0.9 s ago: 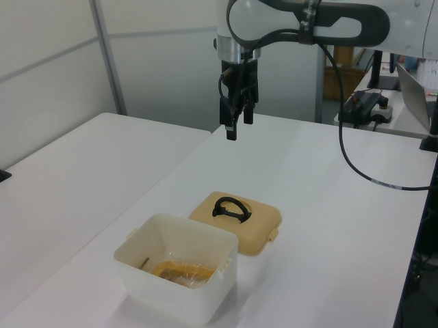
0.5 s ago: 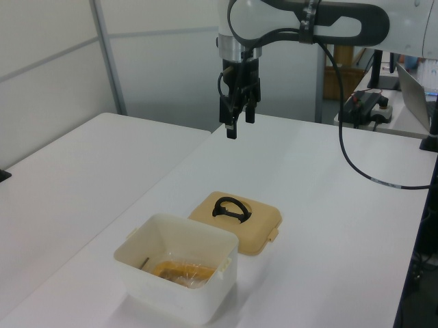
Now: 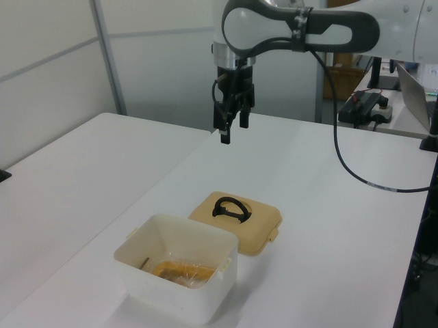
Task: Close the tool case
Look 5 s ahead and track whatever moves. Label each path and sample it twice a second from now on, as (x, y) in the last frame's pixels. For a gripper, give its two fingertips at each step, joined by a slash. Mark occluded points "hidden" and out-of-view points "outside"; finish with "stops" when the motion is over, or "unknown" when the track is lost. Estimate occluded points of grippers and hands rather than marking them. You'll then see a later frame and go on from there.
tan lid with black handle: (234, 221) (234, 221) (234, 221) (234, 221) (234, 221) (234, 221) (231, 208) (229, 191) (220, 184) (206, 199) (197, 220)
gripper: (243, 128)/(226, 143) (231, 152)/(212, 167) (231, 176)/(214, 192) (240, 190)/(223, 207) (242, 196)/(226, 213) (239, 205)/(231, 212) (234, 196)/(232, 198) (233, 171)/(231, 173) (225, 162)/(223, 164) (208, 180)/(205, 182) (198, 196)/(196, 199)

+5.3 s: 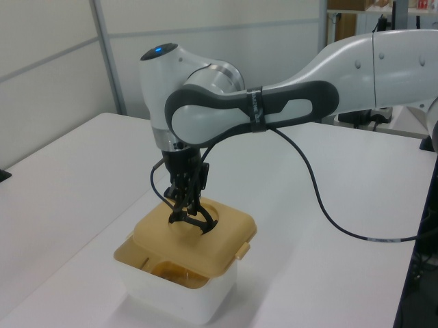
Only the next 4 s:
tan lid with black handle: (195, 234) (191, 241) (183, 244) (180, 245) stops
gripper: (196, 211)/(193, 213) (194, 216)/(191, 219) (185, 220)/(182, 223) (179, 222)/(176, 225) (185, 219)/(170, 232) (191, 204)/(167, 229) (213, 169)/(192, 191) (232, 158)/(214, 178) (241, 148)/(223, 168)

